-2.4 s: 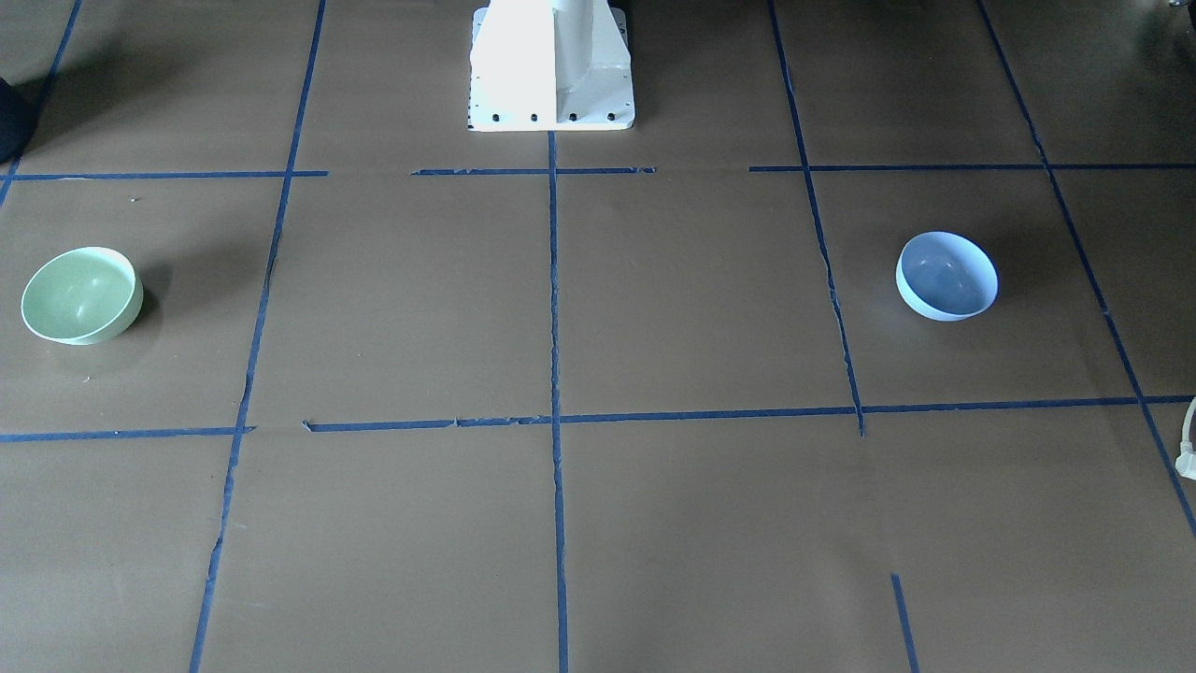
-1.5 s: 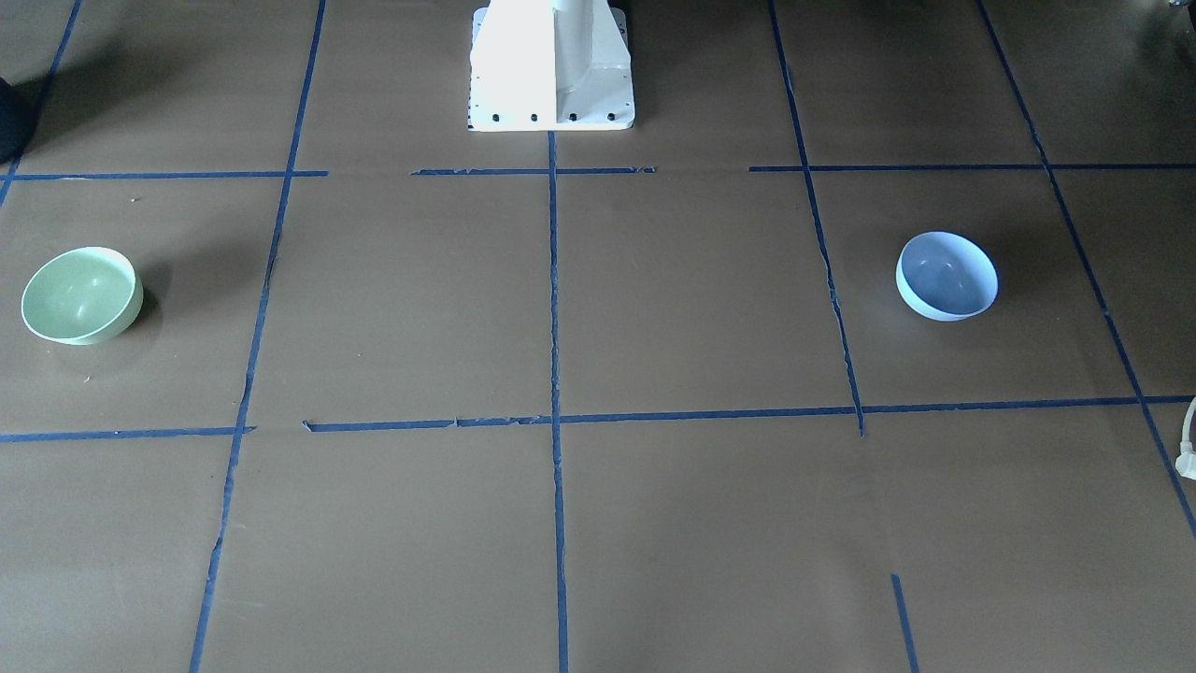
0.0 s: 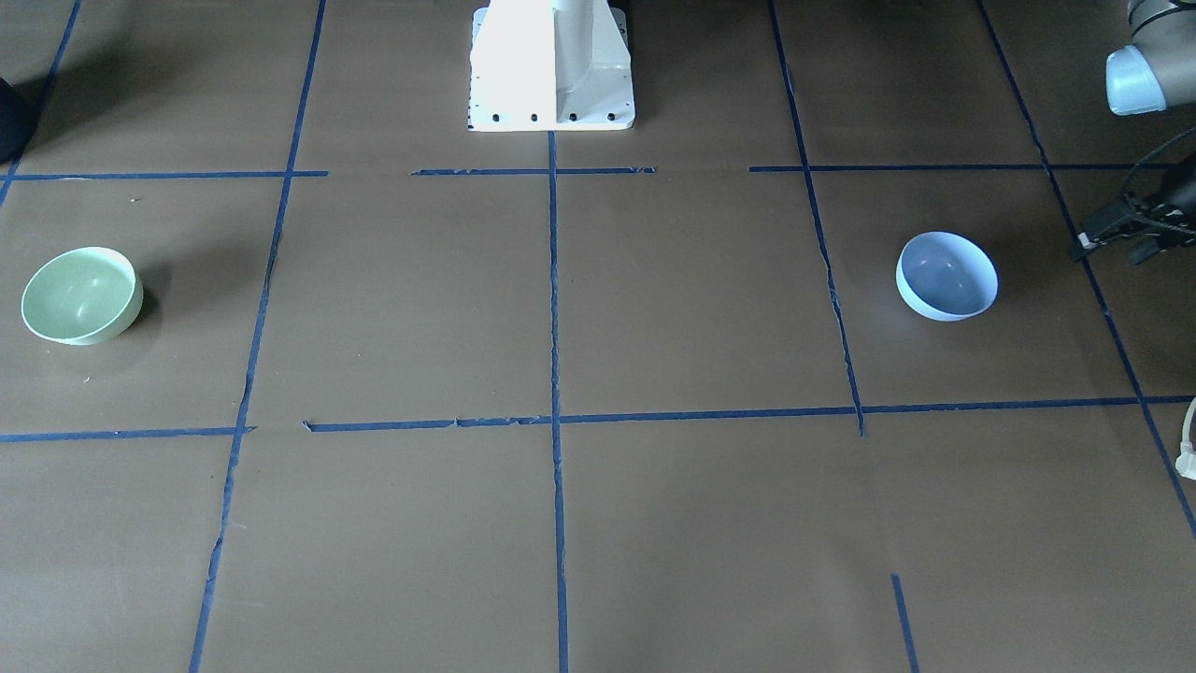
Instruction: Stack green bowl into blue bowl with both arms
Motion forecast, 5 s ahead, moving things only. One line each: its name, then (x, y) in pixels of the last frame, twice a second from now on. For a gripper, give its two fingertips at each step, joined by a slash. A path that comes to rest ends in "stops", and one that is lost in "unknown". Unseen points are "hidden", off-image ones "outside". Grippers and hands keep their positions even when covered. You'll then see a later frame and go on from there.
blue bowl: (946, 277) (942, 274) (938, 272) (935, 269) (796, 279) (644, 289) (591, 294) (555, 297) stops
robot's left gripper: (1123, 260)/(1068, 257) (1027, 268)/(975, 270) (997, 269)/(955, 271) (967, 270)/(964, 270) (898, 280)/(895, 281) (689, 281)/(687, 282) (598, 281)/(596, 282) (613, 283)/(585, 288) (683, 264)/(622, 276) (761, 233)/(698, 239) (836, 227)/(772, 227)
robot's right gripper: outside outside outside outside outside outside outside outside outside outside (64, 290)/(7, 292)

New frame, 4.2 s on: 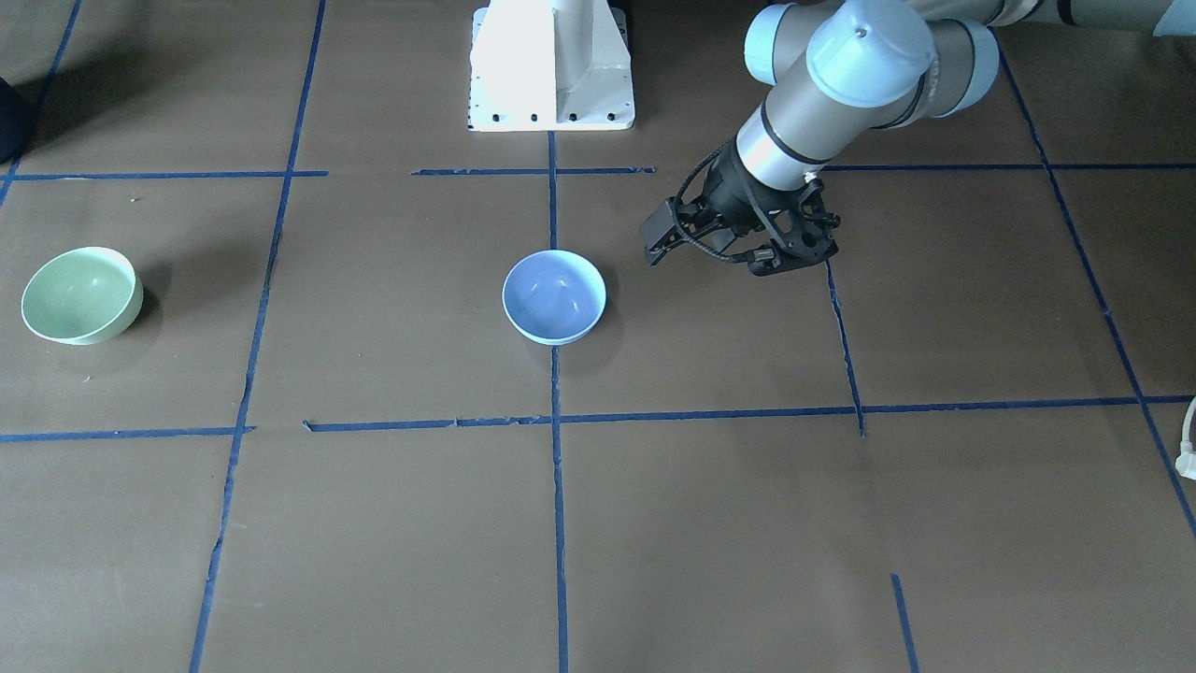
green bowl: (82, 295) (82, 295) (82, 295) (105, 304) (154, 321) (264, 327) (434, 304) (542, 274) (556, 273) (553, 283) (551, 288)
robot's left gripper: (711, 246)/(649, 257) (801, 230)/(737, 231) (851, 234)/(786, 236) (872, 240)/(808, 245) (877, 240)/(814, 246) (892, 254)/(828, 264) (925, 269)/(860, 280) (1039, 284)/(966, 289) (1082, 289)/(1008, 292) (1085, 293)/(1012, 296) (1131, 299)/(1054, 299)
robot's right gripper: outside (25, 285)/outside (71, 291)/(15, 292) (64, 297)/(48, 297) (91, 314)/(89, 315) (224, 339)/(222, 340) (402, 314)/(400, 315) (508, 284)/(505, 284) (520, 267)/(516, 267) (525, 270)/(481, 278) (443, 308)/(373, 313)

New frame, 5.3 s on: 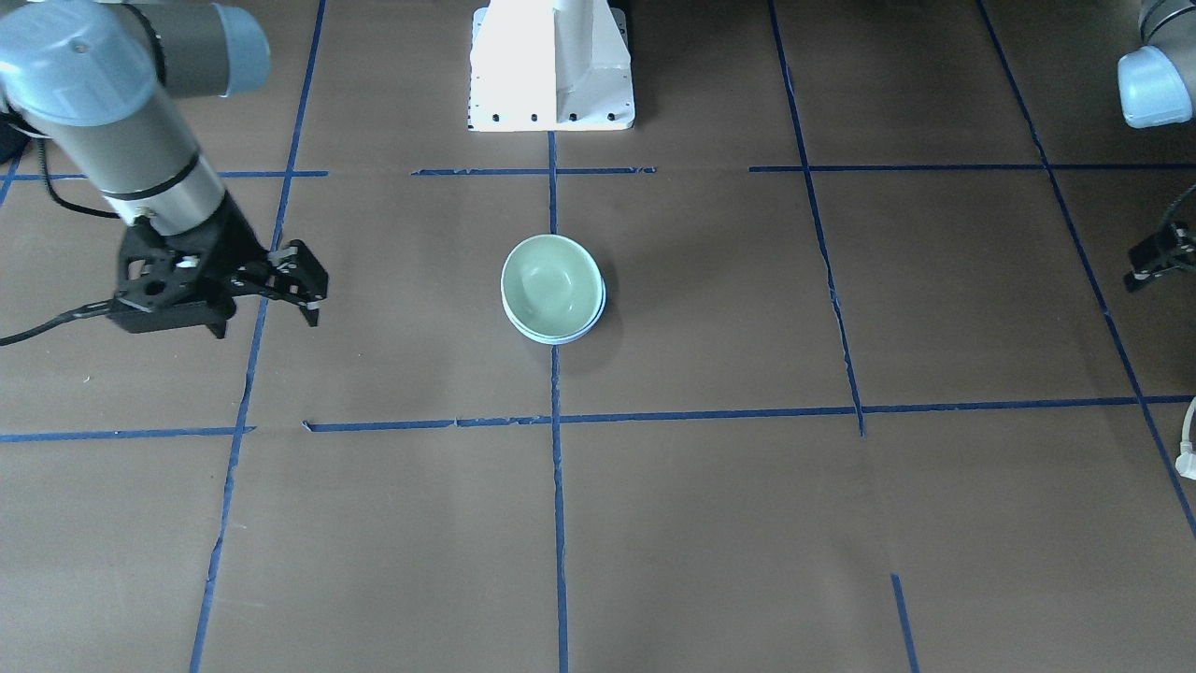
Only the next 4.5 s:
robot's left gripper: outside/(1130, 285) outside outside outside stops
robot's right gripper: (315, 318)/(232, 330) (50, 309)/outside outside outside outside outside stops

